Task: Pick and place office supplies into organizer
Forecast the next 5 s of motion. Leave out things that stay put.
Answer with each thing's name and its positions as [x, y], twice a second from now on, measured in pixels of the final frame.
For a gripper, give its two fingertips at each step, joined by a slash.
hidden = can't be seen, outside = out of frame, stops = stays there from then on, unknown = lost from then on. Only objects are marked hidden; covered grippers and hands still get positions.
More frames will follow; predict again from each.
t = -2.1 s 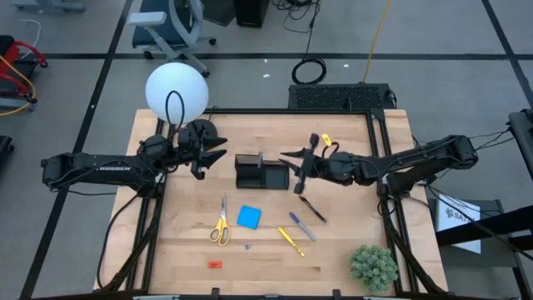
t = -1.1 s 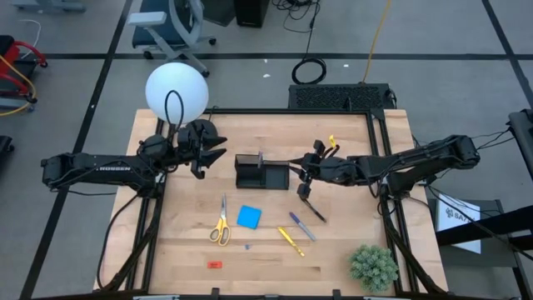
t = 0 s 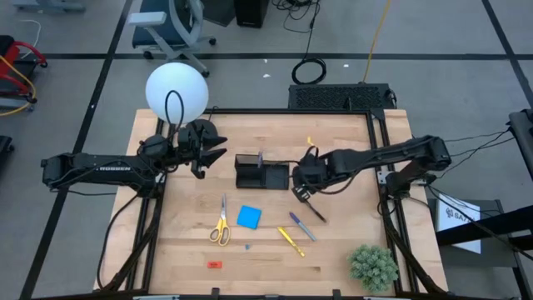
robot's right gripper: [311, 185]/[314, 183] [319, 197]/[322, 195] [317, 207]/[320, 205] [319, 214]/[322, 212] [318, 217]/[321, 215] [318, 217]/[321, 215] [316, 217]/[318, 215] [320, 218]/[322, 215] [317, 219]/[319, 216] stops

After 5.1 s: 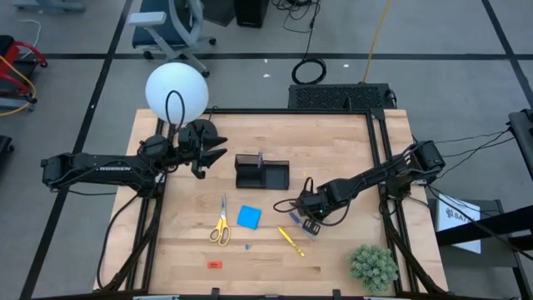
black pen: hidden [289, 208] [274, 197] [263, 186] [258, 178] [254, 169] stops
robot's left gripper: [228, 139]/[227, 150] [228, 139]/[227, 150] [228, 139]/[227, 150] [228, 139]/[227, 150] [228, 140]/[227, 149] [231, 145]/[230, 154] [245, 152]/[244, 163] [256, 156]/[255, 167] [258, 159]/[258, 164] stops
robot's right gripper: [313, 217]/[313, 216] [297, 215]/[297, 214] [279, 203]/[280, 202] [267, 192]/[267, 191] [261, 184]/[261, 183] [255, 172]/[256, 171] [255, 171]/[255, 170] [255, 172]/[255, 171] [255, 173]/[255, 172] stops

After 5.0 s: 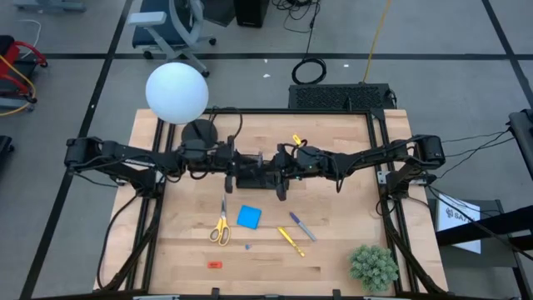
black pen: [254, 169] [252, 161] [254, 157] [261, 157] [260, 158] [260, 159] [258, 160] [255, 161] stops
robot's left gripper: [258, 162]/[258, 165] [254, 152]/[254, 155] [254, 148]/[255, 150] [265, 153]/[265, 156] [266, 155]/[266, 158] [264, 152]/[266, 162] [267, 156]/[268, 168] [259, 155]/[260, 168] [237, 142]/[242, 156] [218, 134]/[226, 147] [218, 135]/[226, 148]
robot's right gripper: [255, 176]/[255, 171] [257, 181]/[257, 175] [265, 183]/[265, 177] [266, 184]/[265, 179] [266, 184]/[266, 179] [266, 184]/[266, 179] [266, 184]/[266, 179] [266, 188]/[265, 182] [265, 189]/[265, 183] [270, 186]/[271, 180] [284, 189]/[285, 184]

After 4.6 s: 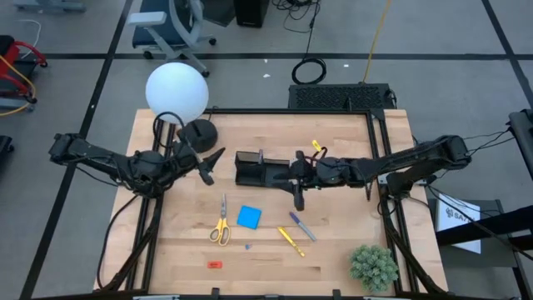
robot's right gripper: [273, 184]/[273, 178] [287, 191]/[288, 185] [302, 189]/[305, 185] [306, 195]/[309, 191] [304, 200]/[307, 195] [302, 212]/[306, 209] [297, 221]/[300, 218] stops

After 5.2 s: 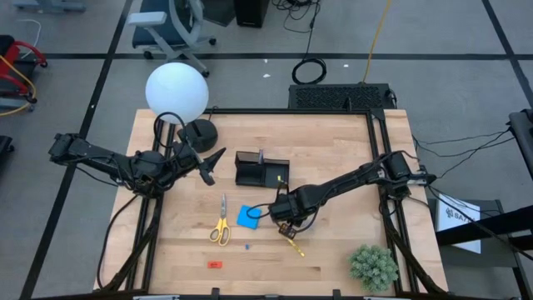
gray marker with blue cap: hidden hidden hidden [266, 173] [257, 176] [253, 177] [253, 169] [258, 161] [265, 157] stops
robot's left gripper: [218, 135]/[226, 148] [218, 135]/[226, 148] [219, 136]/[227, 150] [219, 136]/[226, 148] [222, 141]/[228, 153] [229, 160]/[231, 175] stops
robot's right gripper: [295, 219]/[296, 218] [283, 209]/[284, 207] [264, 193]/[265, 191] [262, 174]/[263, 172] [250, 177]/[251, 176] [246, 175]/[246, 174] [244, 165]/[244, 163] [247, 157]/[248, 155] [257, 150]/[257, 149] stops

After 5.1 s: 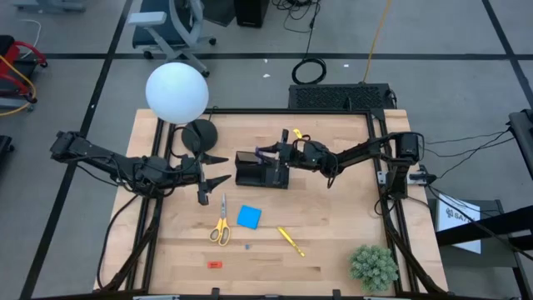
robot's right gripper: [255, 154]/[256, 150] [255, 154]/[256, 148] [254, 163]/[255, 157] [256, 182]/[256, 175] [258, 194]/[258, 188] [261, 194]/[261, 189] [273, 201]/[275, 196] [290, 217]/[293, 213] [288, 231]/[291, 227] [288, 234]/[291, 230] [291, 241]/[294, 237]

